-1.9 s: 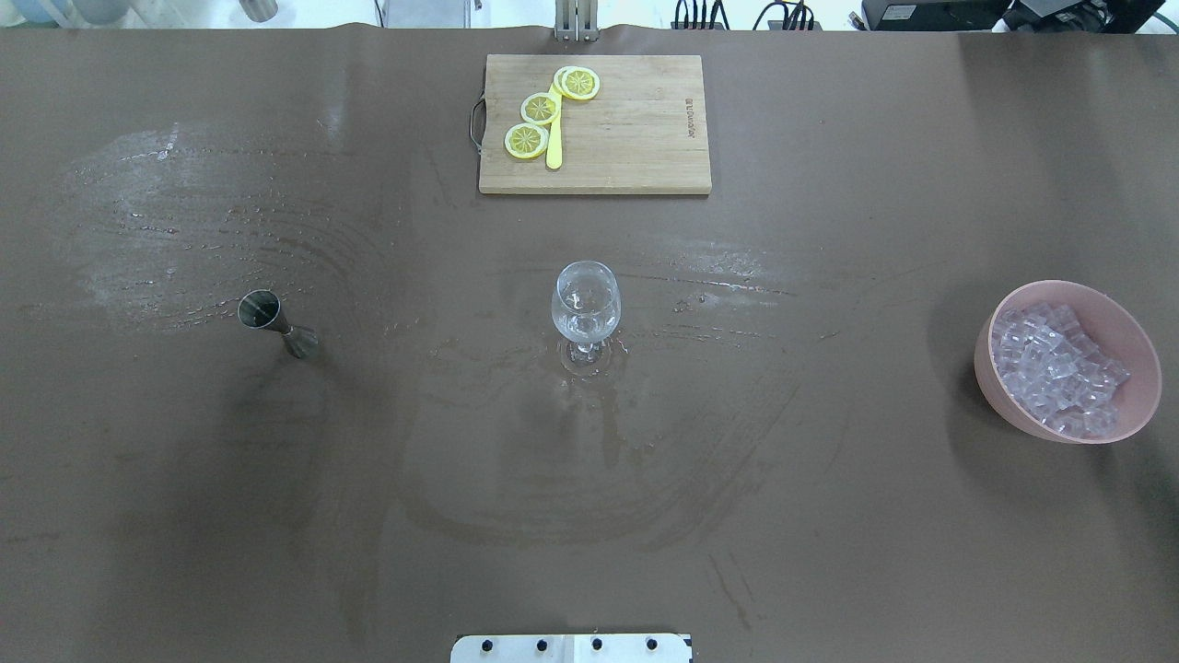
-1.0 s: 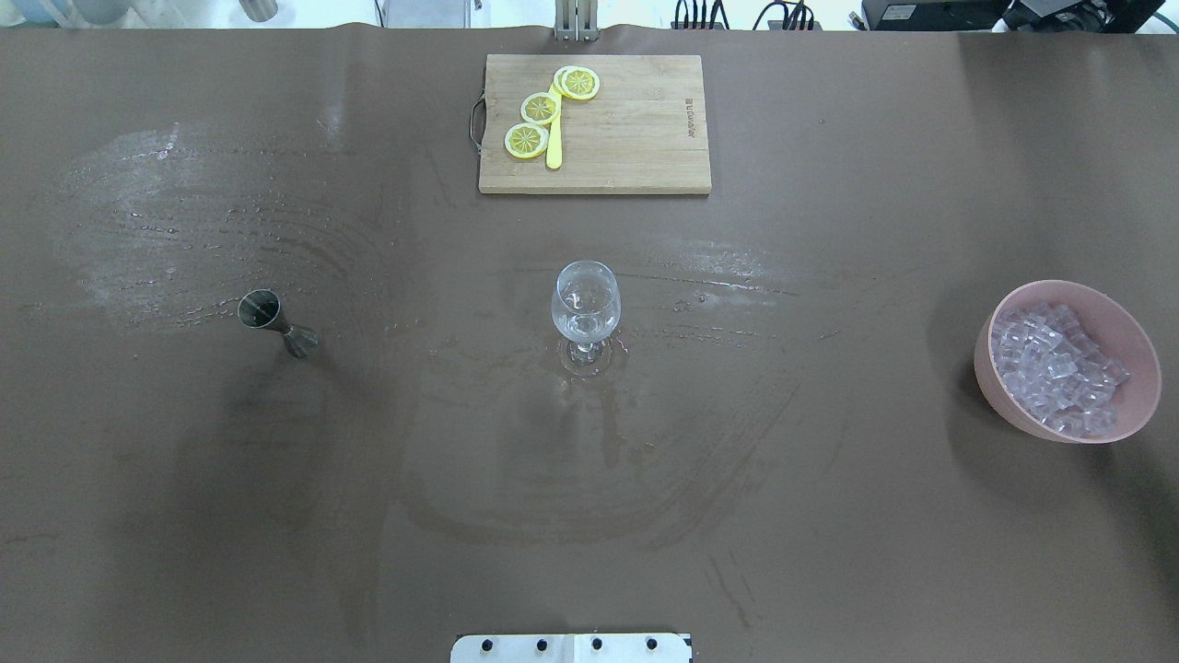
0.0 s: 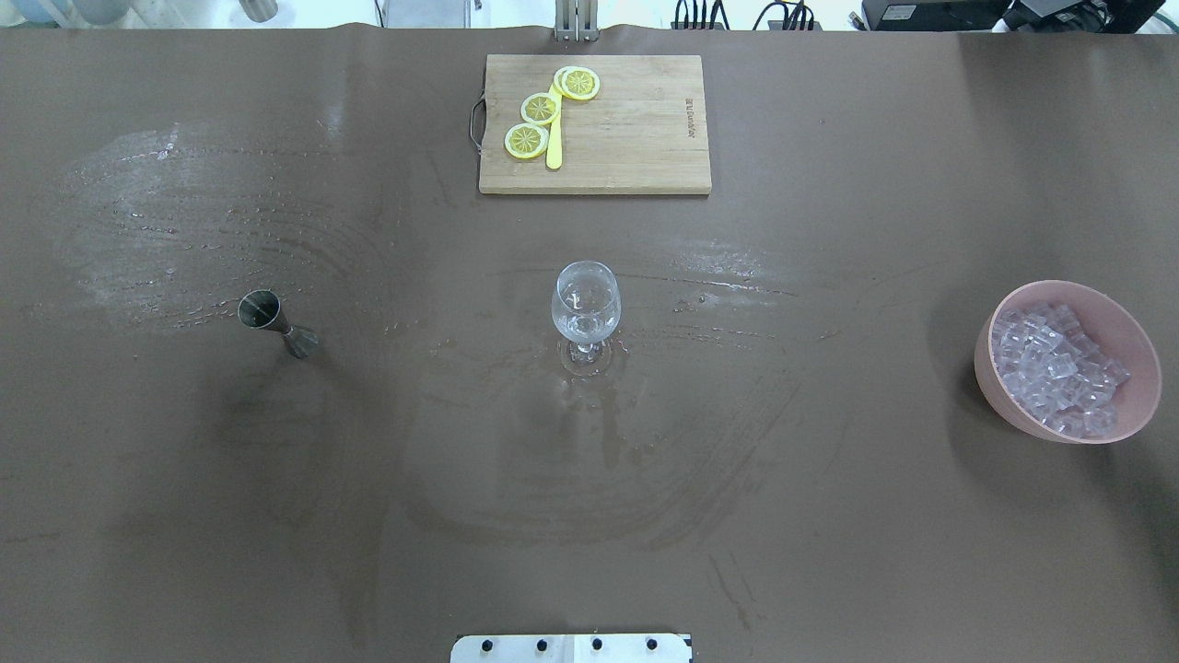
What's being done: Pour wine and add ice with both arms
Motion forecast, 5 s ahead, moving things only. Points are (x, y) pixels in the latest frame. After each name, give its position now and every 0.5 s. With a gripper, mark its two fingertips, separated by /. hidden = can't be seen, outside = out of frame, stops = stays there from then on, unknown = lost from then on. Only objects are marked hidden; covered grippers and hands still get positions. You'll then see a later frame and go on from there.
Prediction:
robot's left gripper: outside outside outside/(53, 138) (102, 176)/(161, 199) (152, 204)/(221, 231) (179, 255)/(252, 282) (204, 287)/(273, 305) (226, 290)/(296, 302) stops

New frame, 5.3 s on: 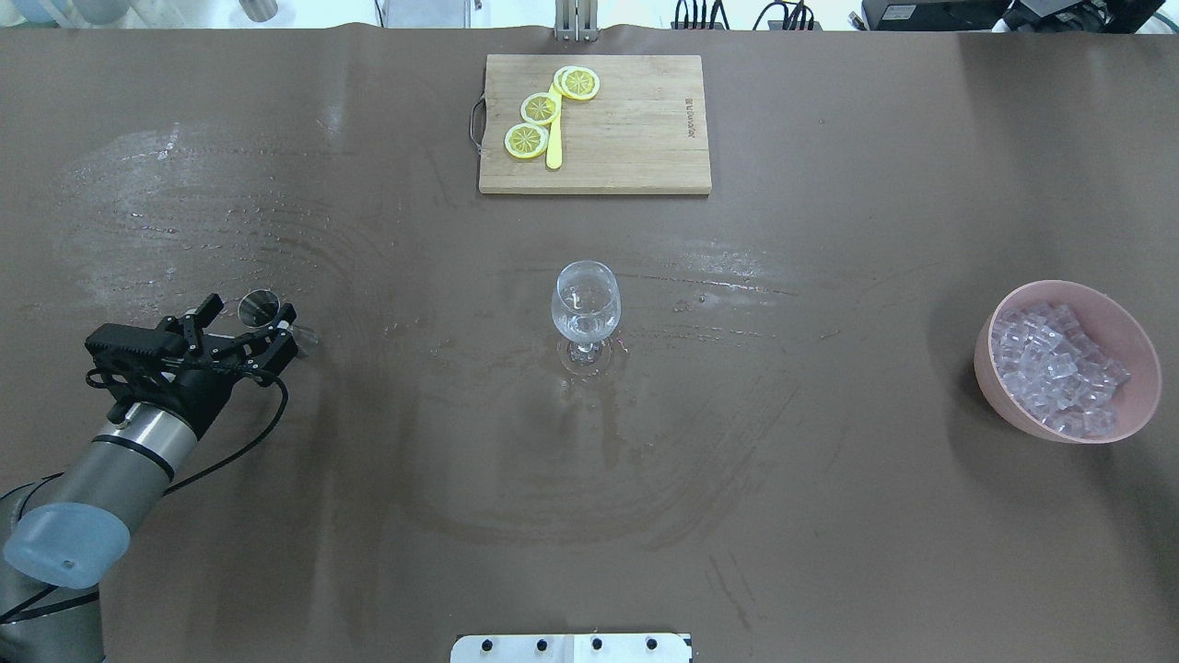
robot's left gripper: (225, 299)/(293, 309) (223, 304)/(290, 314) (242, 305)/(308, 315) (258, 307)/(323, 317) (256, 311)/(320, 321) (260, 315)/(323, 326) (261, 317)/(321, 327) (281, 314)/(310, 319) (284, 313)/(308, 317) (290, 313)/(305, 315) (298, 306)/(313, 309)

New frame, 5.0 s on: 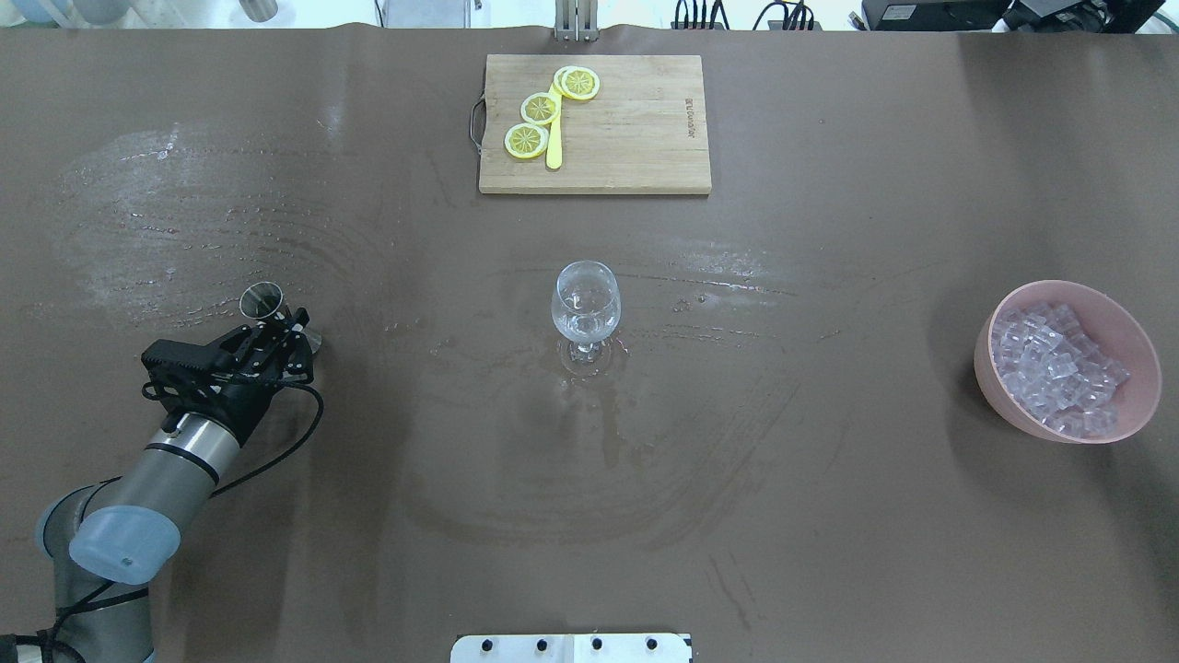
steel jigger: (282, 319) (315, 321) (348, 323) (383, 340) (404, 351) (425, 332) (447, 298) (463, 275) (486, 272) (502, 269) (515, 265)
robot's left gripper: (297, 307)/(312, 310) (321, 297)/(336, 302) (364, 314)/(378, 322) (403, 330)/(416, 339) (425, 344)/(436, 356) (438, 329)/(448, 342) (472, 294)/(480, 308) (482, 275)/(489, 291) (491, 278)/(497, 294) (503, 277)/(509, 293) (512, 274)/(518, 291)

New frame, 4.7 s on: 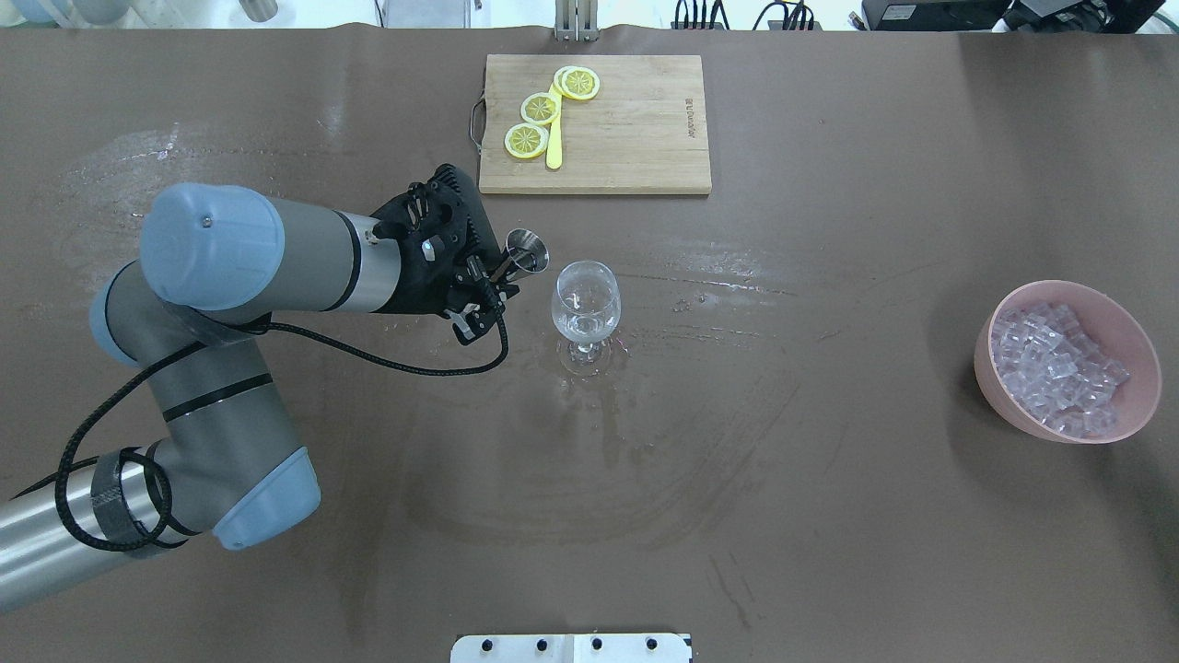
steel jigger: (510, 267) (518, 264) (523, 261) (521, 267) (534, 273) (546, 274) (554, 272) (562, 268) (567, 263) (571, 260) (577, 260)

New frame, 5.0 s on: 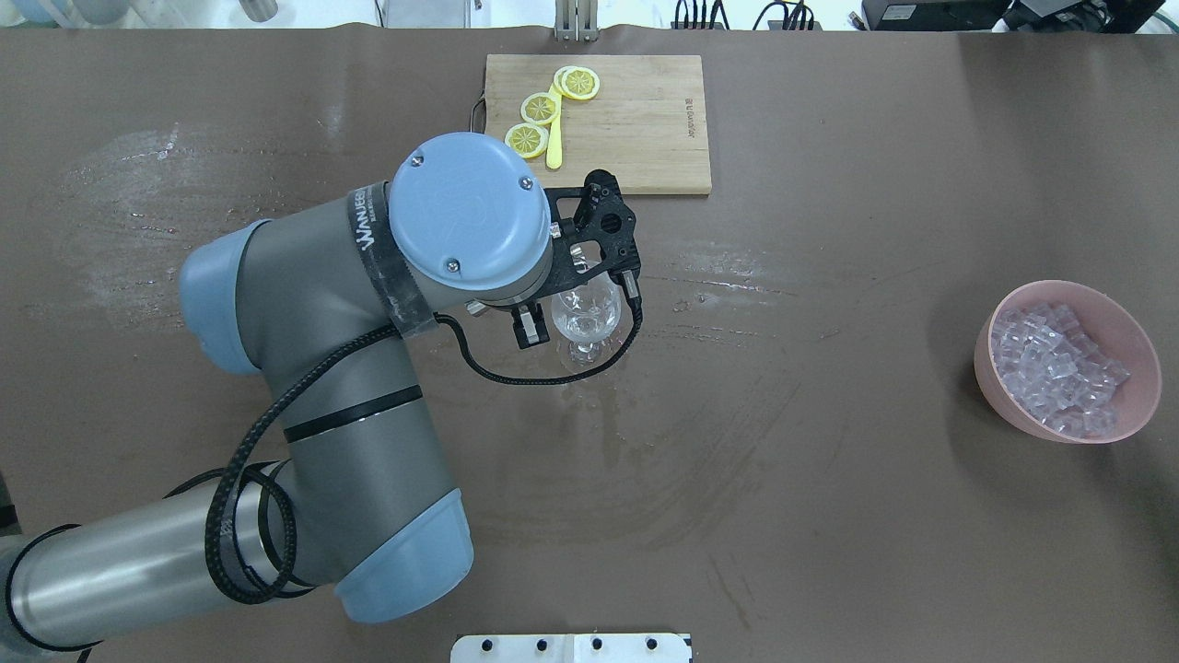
steel jigger: (577, 260) (575, 261) (575, 263) (578, 262) (585, 263) (587, 268) (591, 267) (590, 267) (570, 249) (546, 227) (482, 225)
robot's left gripper: (520, 276)/(525, 295) (512, 278)/(517, 297) (507, 281)/(512, 300) (511, 275)/(515, 294) (514, 272)/(519, 291) (513, 273)/(517, 293) (519, 270)/(523, 290) (527, 270)/(531, 290) (533, 264)/(538, 284) (518, 250)/(525, 269) (459, 241)/(467, 258)

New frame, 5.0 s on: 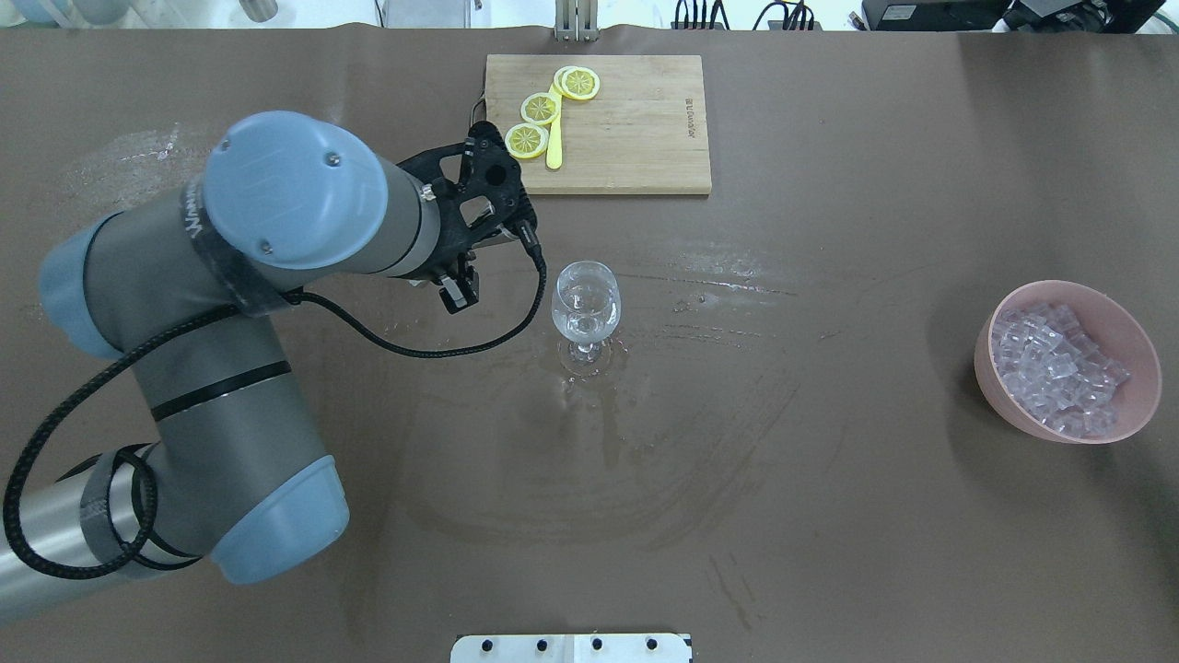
steel jigger: (484, 225) (414, 242) (343, 260) (304, 253) (321, 281) (348, 314) (360, 328) (356, 330) (323, 329) (291, 323) (275, 315)
robot's left gripper: (462, 241)/(469, 258) (402, 252)/(411, 269) (346, 273)/(356, 287) (312, 243)/(324, 254) (334, 271)/(349, 279) (351, 306)/(365, 314) (375, 323)/(388, 329) (374, 324)/(388, 329) (342, 329)/(355, 335) (304, 314)/(316, 320) (288, 306)/(301, 312)

